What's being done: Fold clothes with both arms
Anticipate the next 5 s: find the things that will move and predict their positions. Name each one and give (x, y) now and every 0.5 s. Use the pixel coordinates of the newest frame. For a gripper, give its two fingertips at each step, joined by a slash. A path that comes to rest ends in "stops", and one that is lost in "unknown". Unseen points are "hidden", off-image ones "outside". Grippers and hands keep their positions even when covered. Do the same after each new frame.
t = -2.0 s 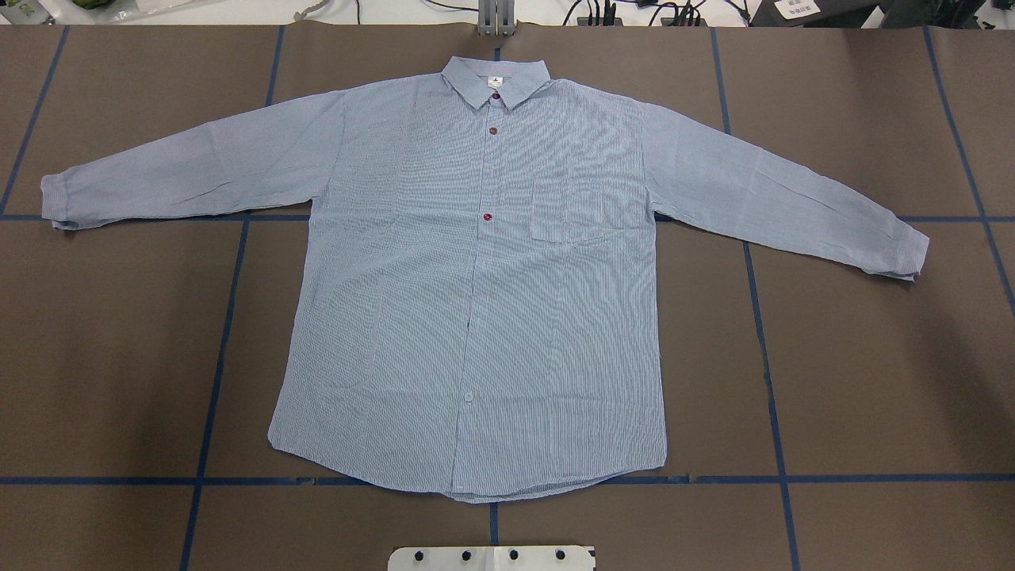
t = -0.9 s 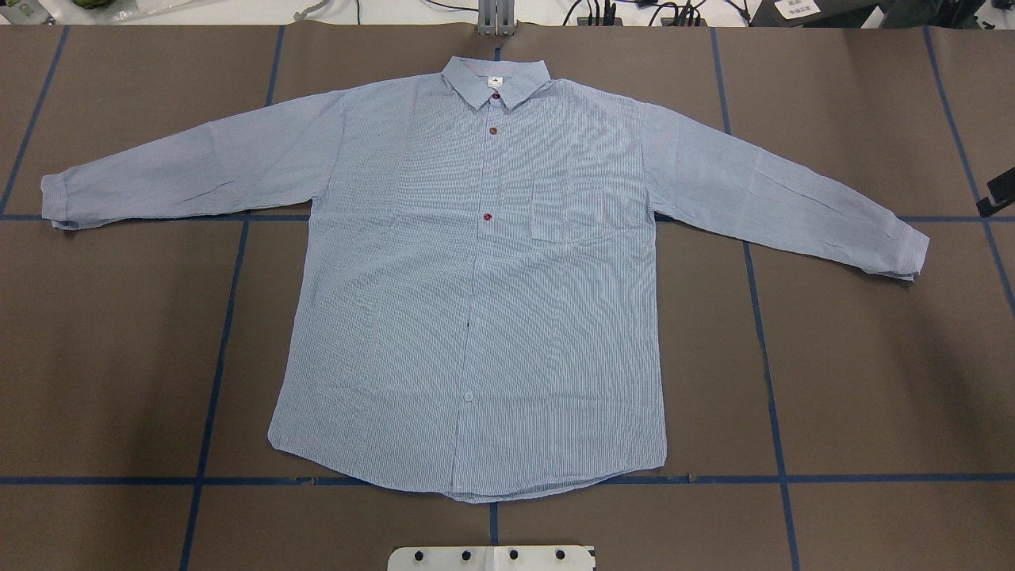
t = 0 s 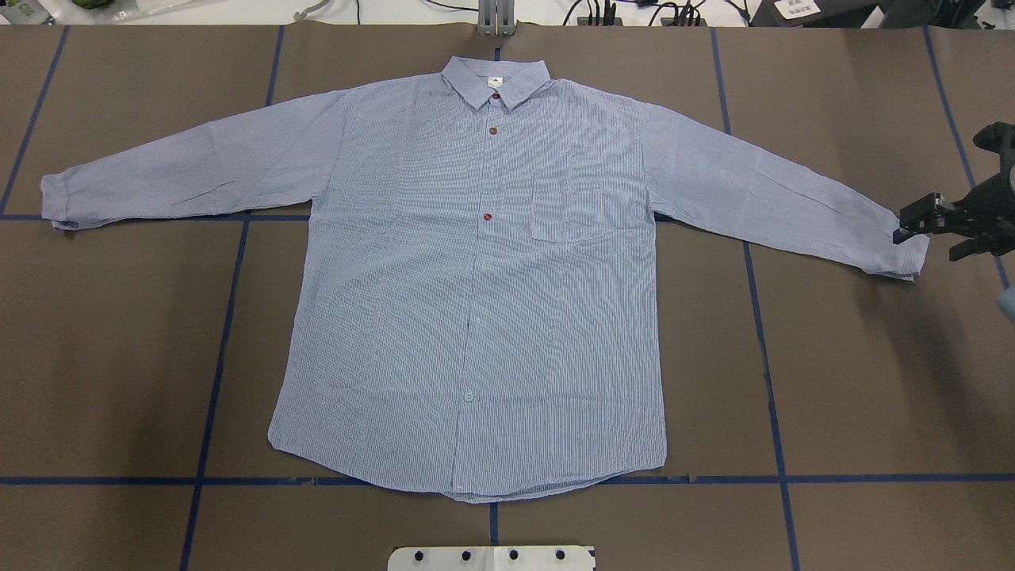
light blue striped shirt: (481, 273) (481, 273) (481, 273) (480, 273) (476, 273) (470, 275) (448, 279) stops
robot's right gripper: (897, 240)/(949, 255) (889, 260)/(937, 276) (893, 268)/(922, 279) (901, 268)/(901, 268) (842, 215)/(842, 215) (681, 176)/(681, 176) (532, 150)/(533, 151) (440, 147)/(440, 147) (403, 162)/(403, 162) (393, 168)/(394, 169) (360, 151)/(399, 179)

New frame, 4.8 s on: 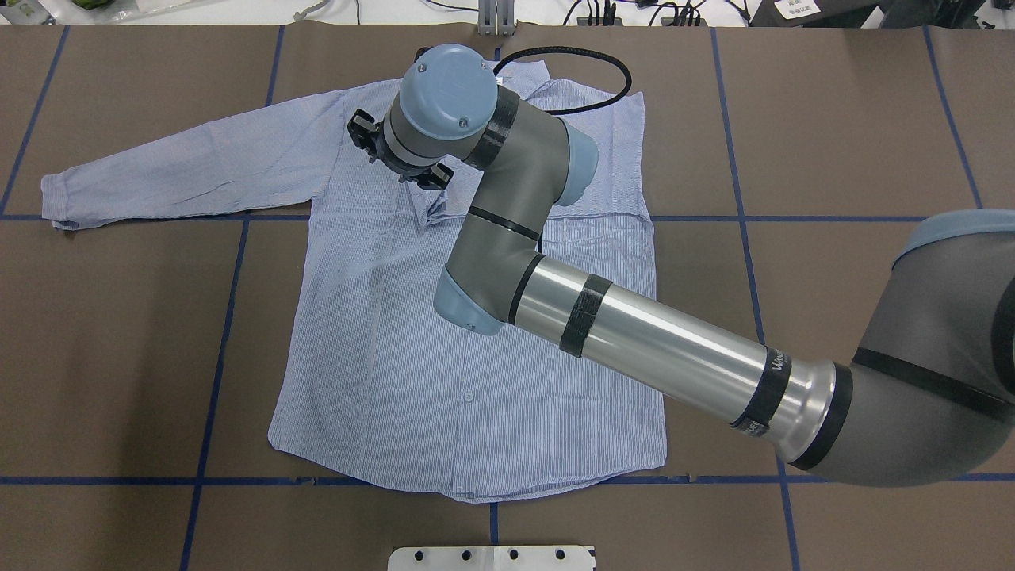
light blue striped shirt: (444, 281) (444, 281) (444, 281) (444, 281) (444, 281) (444, 281) (444, 281) (446, 281) (451, 282) (466, 289) (477, 295)
robot's left gripper: outside outside outside outside/(46, 184) (9, 195)/(55, 192) (27, 212)/(60, 210) (40, 218)/(64, 217) (79, 199)/(79, 199) (192, 145)/(192, 145) (413, 157)/(413, 157) (535, 163)/(536, 163)
robot's right gripper: (376, 160)/(401, 176) (354, 133)/(407, 174) (482, 127)/(530, 170) (550, 133)/(596, 175) (564, 120)/(612, 162) (569, 122)/(617, 164) (572, 127)/(620, 168) (575, 132)/(623, 173) (618, 131)/(667, 168) (695, 146)/(746, 174) (709, 154)/(761, 179)

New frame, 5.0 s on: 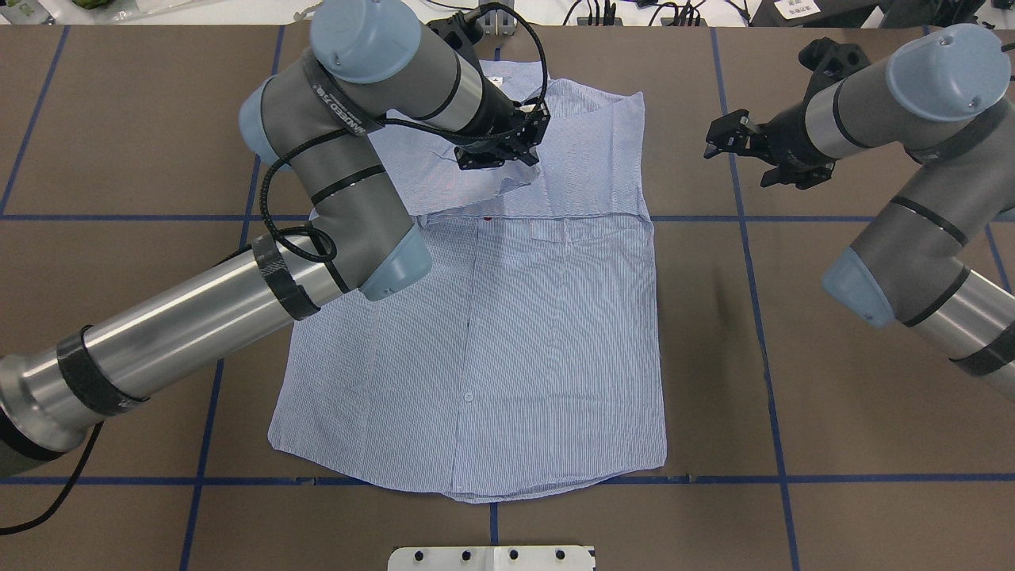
robot's left gripper: (532, 161)/(532, 161) (557, 176)/(559, 175) (539, 186)/(590, 159) (423, 238)/(477, 210) (351, 263)/(403, 237) (337, 273)/(389, 248) (335, 273)/(387, 248) (335, 273)/(387, 248) (335, 273)/(387, 248) (333, 273)/(385, 247) (258, 302)/(311, 280)
robot's right gripper: (709, 154)/(761, 179) (711, 153)/(763, 179) (712, 161)/(764, 188) (671, 251)/(723, 284) (614, 387)/(667, 420) (620, 436)/(672, 469) (625, 440)/(673, 471) (632, 443)/(670, 467) (643, 448)/(663, 461) (654, 454)/(654, 454) (659, 455)/(659, 455)

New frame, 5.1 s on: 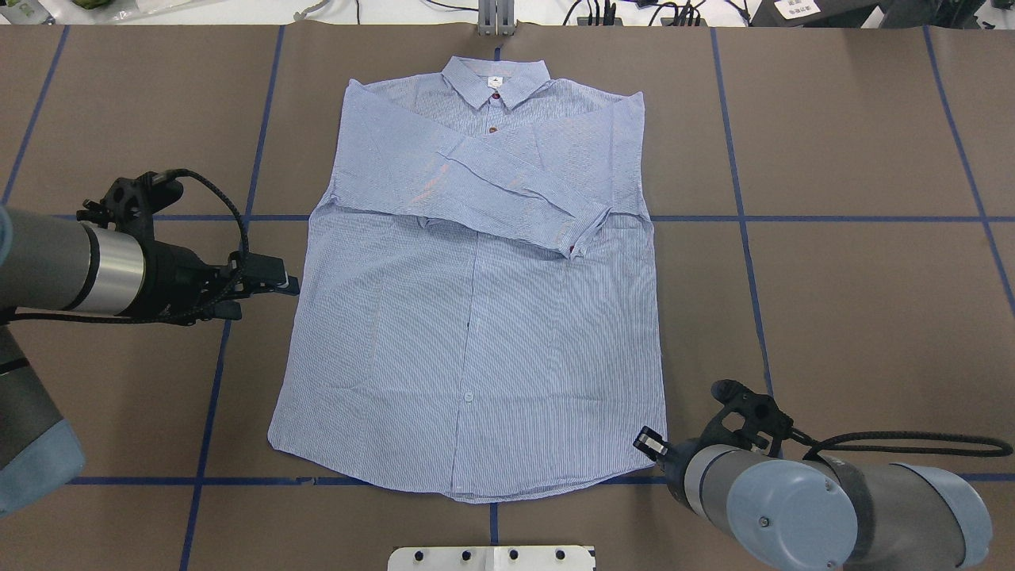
robot's left gripper: (246, 309)/(299, 288) (241, 347)/(293, 329) (255, 378)/(299, 365) (251, 407)/(293, 394) (252, 424)/(294, 412) (260, 430)/(294, 421) (265, 434)/(292, 427) (267, 435)/(289, 430) (282, 442)/(284, 441) (285, 446)/(286, 445) (301, 449)/(301, 449)
robot's right gripper: (661, 455)/(661, 455) (662, 456)/(662, 456) (660, 456)/(660, 456) (659, 457)/(659, 457) (659, 457)/(659, 457) (658, 457)/(658, 457) (658, 456)/(658, 456) (658, 457)/(658, 457) (658, 456)/(658, 456) (658, 454)/(658, 454) (687, 452)/(687, 452)

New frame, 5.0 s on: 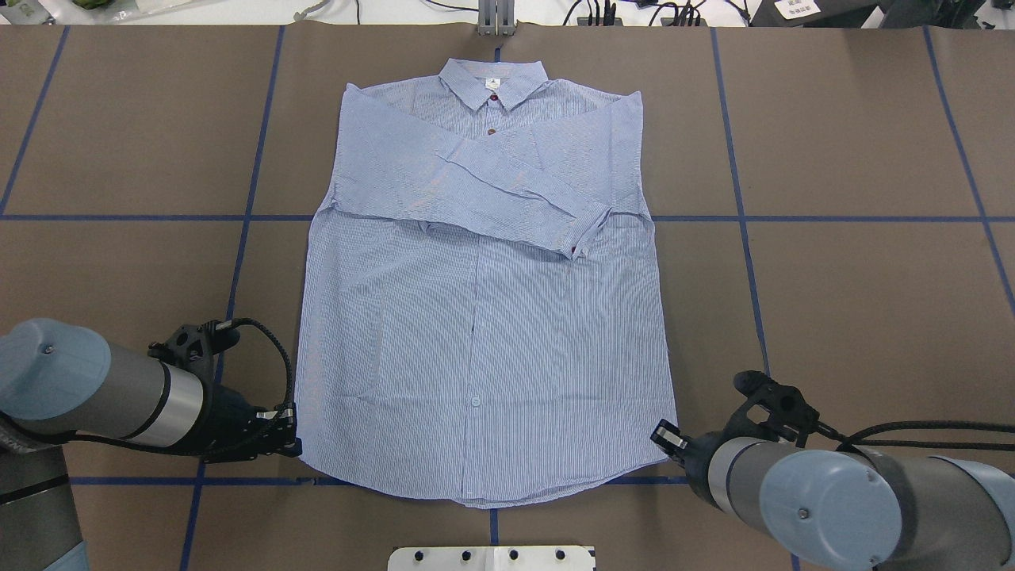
light blue striped shirt: (485, 297) (493, 309) (491, 289) (494, 242) (495, 217) (495, 199) (493, 190) stops
robot's left gripper: (300, 448)/(300, 448) (306, 460)/(307, 459) (292, 406)/(293, 406) (279, 309)/(279, 308) (310, 227)/(311, 227) (297, 153)/(297, 152) (313, 120)/(314, 120) (328, 106)/(329, 106) (336, 111)/(336, 111) (337, 119)/(341, 118) (310, 105)/(335, 99)
robot's right gripper: (683, 452)/(683, 452) (711, 454)/(711, 454) (688, 398)/(688, 398) (709, 313)/(709, 313) (695, 236)/(695, 236) (693, 149)/(693, 149) (684, 131)/(684, 131) (662, 121)/(662, 121) (658, 116)/(658, 116) (658, 118)/(658, 118) (660, 110)/(660, 110)

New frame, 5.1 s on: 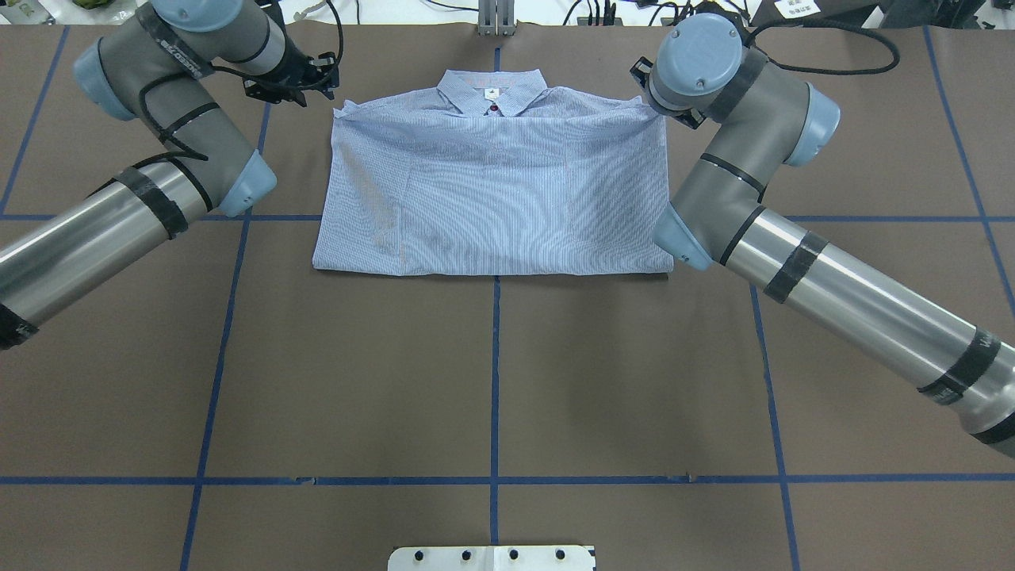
light blue striped shirt: (495, 184) (495, 184) (495, 184) (495, 184) (495, 184) (495, 184) (498, 189) (518, 208) (573, 301) (578, 342) (583, 382)
robot's left gripper: (303, 102)/(328, 96) (277, 109)/(303, 102) (269, 113)/(296, 106) (269, 113)/(295, 106) (268, 113)/(295, 106) (268, 113)/(295, 106) (268, 111)/(295, 104) (261, 119)/(288, 112) (258, 140)/(287, 133) (300, 187)/(328, 178) (341, 241)/(371, 229)
robot's right gripper: (662, 101)/(662, 101) (654, 63)/(675, 85) (645, 140)/(670, 171) (657, 222)/(680, 255) (656, 244)/(679, 276) (662, 256)/(673, 272) (664, 264)/(664, 265) (678, 318)/(678, 319) (690, 470)/(691, 471) outside (682, 502)/(717, 531)

